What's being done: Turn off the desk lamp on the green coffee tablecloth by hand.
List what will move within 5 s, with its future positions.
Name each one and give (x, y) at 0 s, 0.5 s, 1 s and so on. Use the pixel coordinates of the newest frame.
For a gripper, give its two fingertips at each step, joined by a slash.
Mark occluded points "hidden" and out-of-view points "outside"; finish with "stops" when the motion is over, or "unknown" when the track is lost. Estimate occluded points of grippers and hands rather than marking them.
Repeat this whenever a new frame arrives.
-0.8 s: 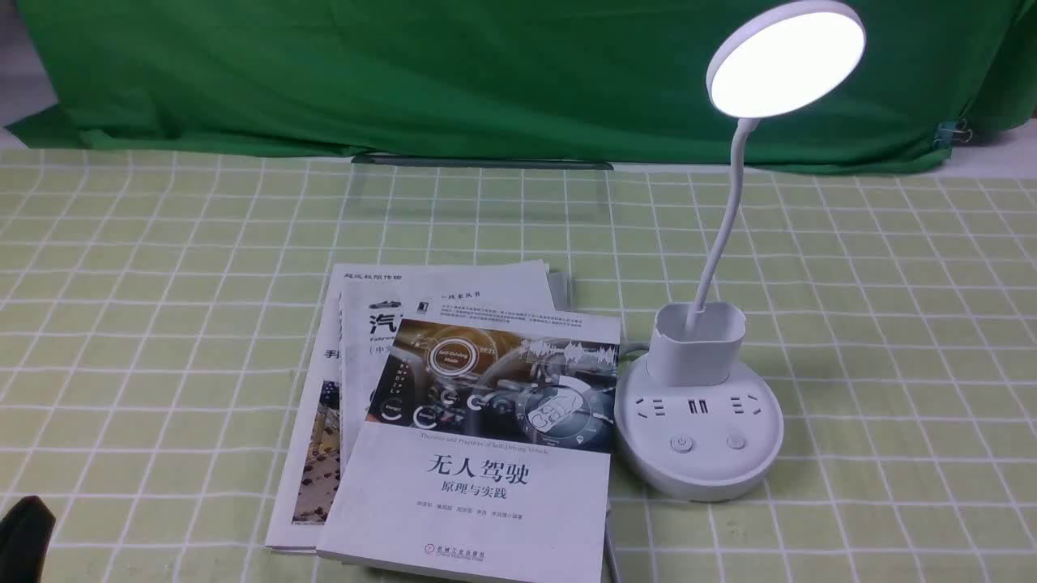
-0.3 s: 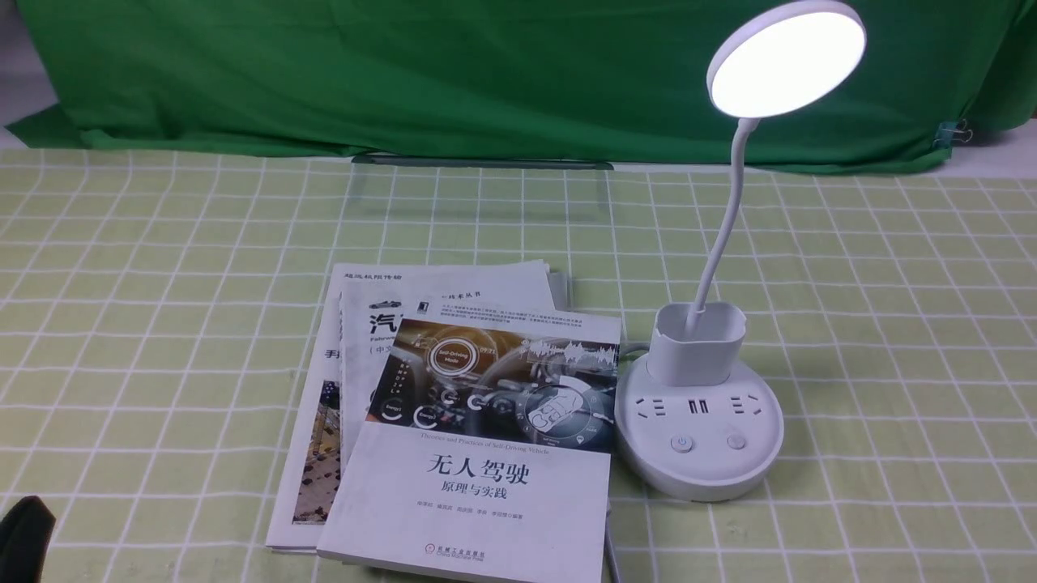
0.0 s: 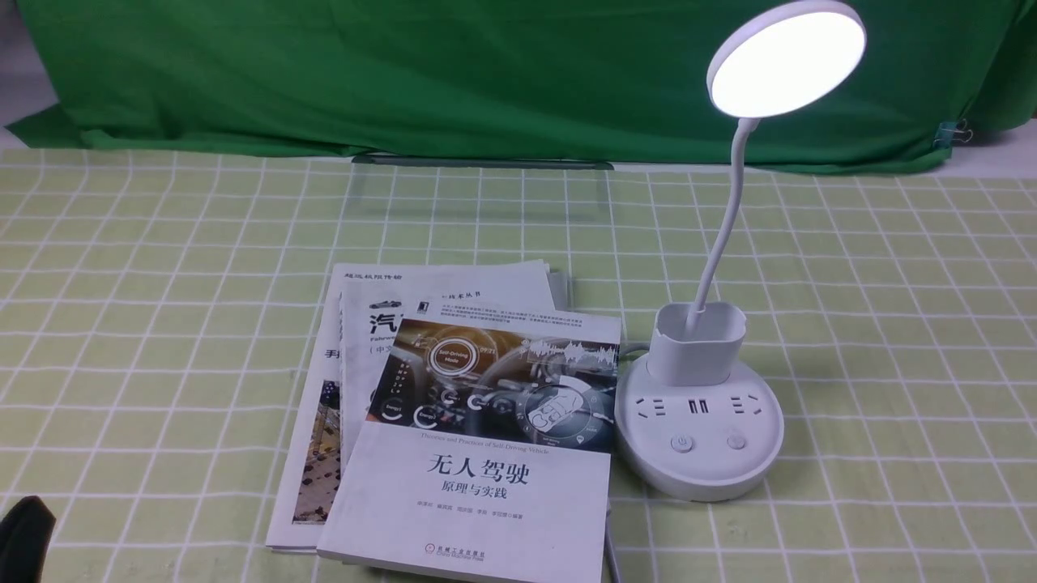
robot's right gripper: outside outside outside (890, 441)/(896, 439) (719, 395)/(724, 393) (705, 405)/(710, 404) (722, 360)/(727, 358) (715, 411)/(720, 410) (727, 377)/(732, 375) (810, 430)/(815, 428) (870, 395)/(879, 391)

